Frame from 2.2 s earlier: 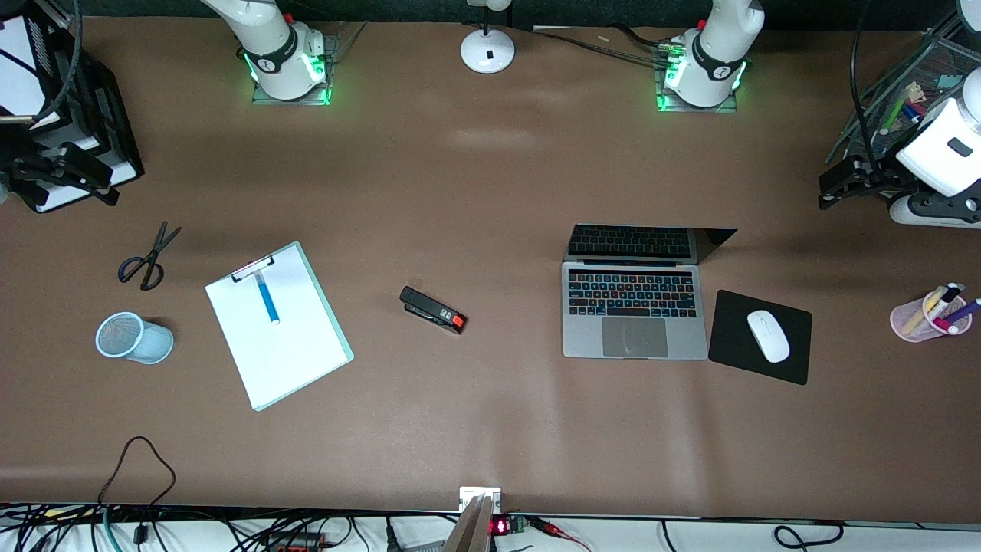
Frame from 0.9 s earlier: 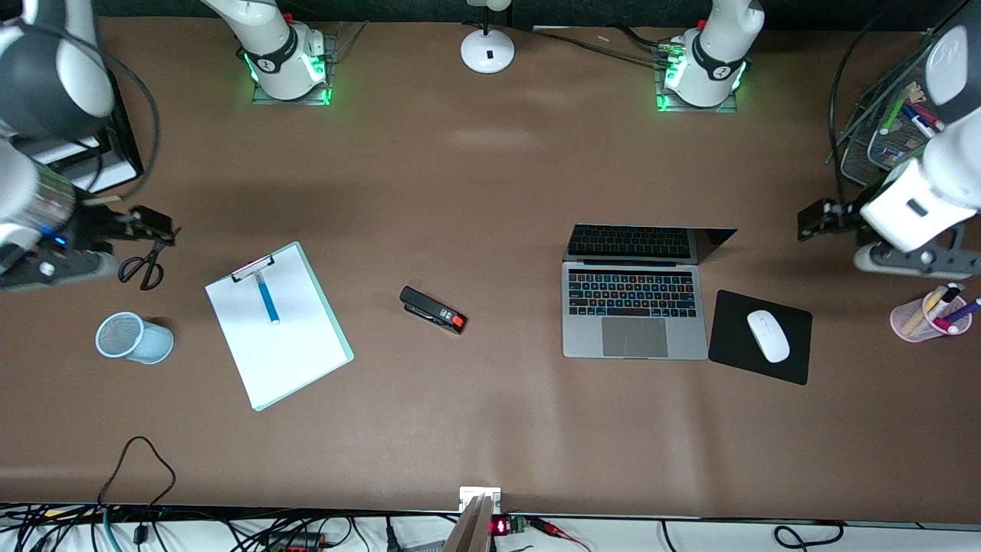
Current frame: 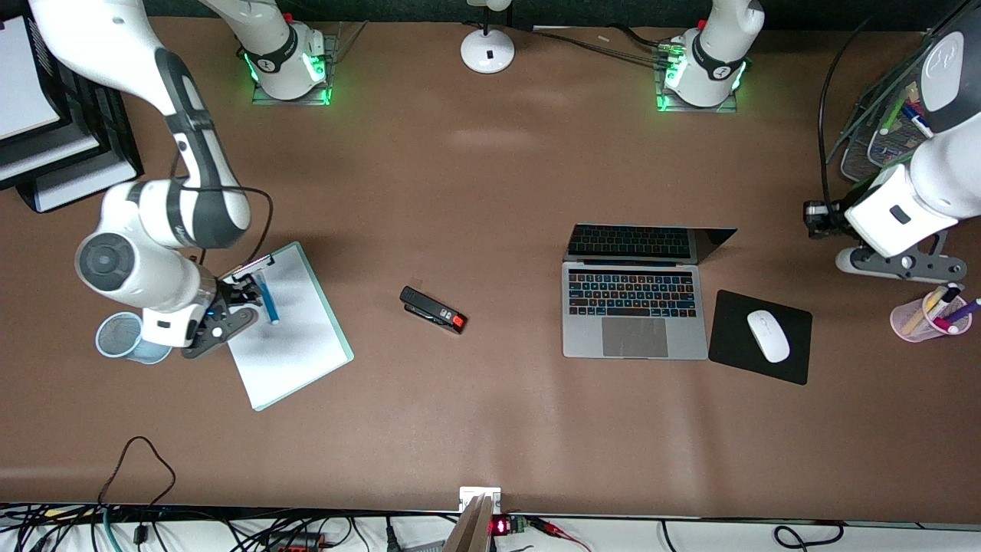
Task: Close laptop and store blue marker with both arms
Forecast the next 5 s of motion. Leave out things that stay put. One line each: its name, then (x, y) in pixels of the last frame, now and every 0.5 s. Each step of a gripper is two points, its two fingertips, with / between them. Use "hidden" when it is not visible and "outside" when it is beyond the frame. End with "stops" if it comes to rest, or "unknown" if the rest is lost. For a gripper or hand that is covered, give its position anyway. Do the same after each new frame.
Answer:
blue marker: (267, 297) (267, 297) hidden hidden hidden hidden hidden hidden (159, 337) (117, 324) (88, 317)
robot's left gripper: (812, 233)/(812, 233) (764, 213)/(764, 213) (693, 200)/(693, 200) (664, 210)/(665, 210) (649, 246)/(649, 246) (649, 278)/(650, 278) (651, 305)/(651, 305) (647, 324)/(647, 324) (637, 336)/(637, 336) (636, 339)/(636, 339) (670, 311)/(670, 311)
robot's right gripper: (228, 321)/(256, 303) (249, 322)/(267, 309) (261, 319)/(276, 308) (267, 321)/(282, 312) (267, 322)/(282, 313) (269, 321)/(282, 312) (265, 328)/(272, 324) (203, 338)/(212, 332) (161, 339)/(169, 331) (116, 327)/(123, 317) (90, 321)/(97, 311)

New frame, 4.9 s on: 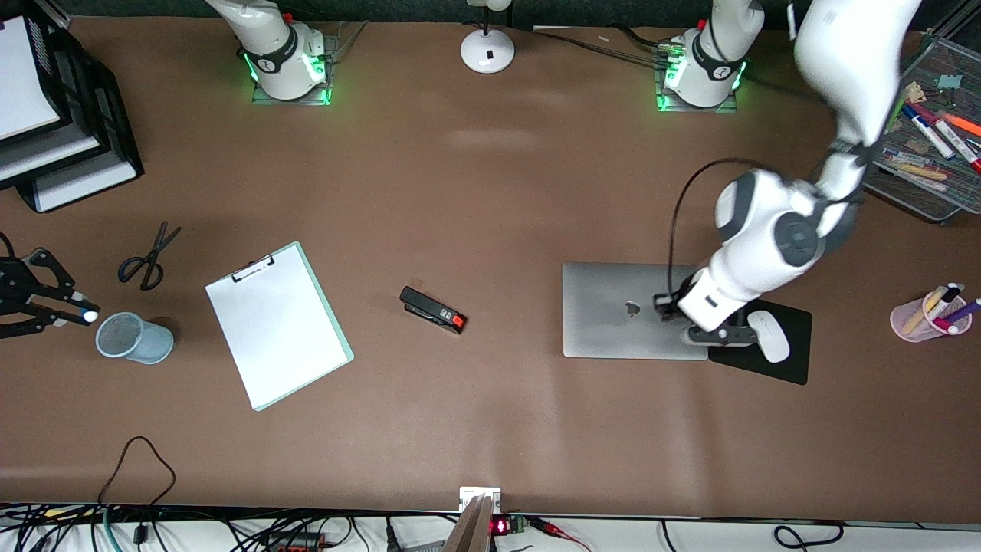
blue marker: (89, 317) (79, 309) (89, 315) (100, 320) (111, 323) (131, 340) stops
robot's left gripper: (664, 318)/(664, 318) (733, 251)/(734, 251) (742, 225)/(776, 228) (748, 212)/(806, 216) (798, 192)/(862, 196) (791, 193)/(852, 198) (811, 194)/(873, 196) (818, 194)/(880, 196) (792, 173)/(853, 179) (806, 179)/(870, 185) (839, 191)/(901, 194)
robot's right gripper: (92, 321)/(98, 311) (82, 317)/(88, 306) (85, 315)/(90, 305) (101, 322)/(106, 314) (110, 323)/(115, 314) (86, 337)/(106, 302) (24, 338)/(56, 287) (48, 329)/(84, 284) (68, 293)/(115, 261) (69, 257)/(124, 238) (90, 248)/(145, 238)

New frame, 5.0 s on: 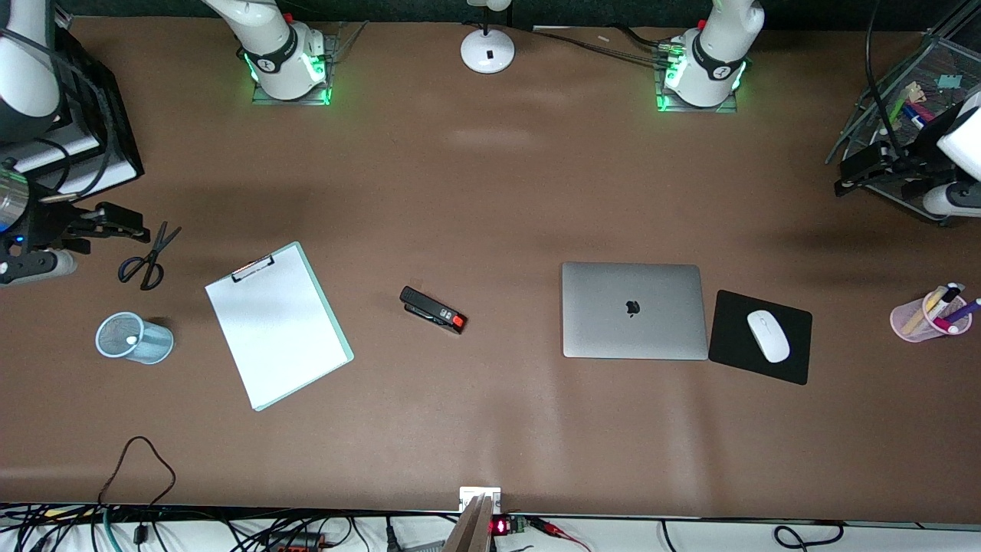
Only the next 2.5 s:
robot's left gripper: (838, 191)/(900, 194) (817, 196)/(878, 201) (798, 191)/(860, 199) (789, 198)/(850, 207) (824, 209)/(887, 214) (818, 215)/(880, 221)
robot's right gripper: (91, 248)/(145, 237) (82, 235)/(138, 227) (83, 228)/(139, 225) (67, 214)/(125, 218) stops

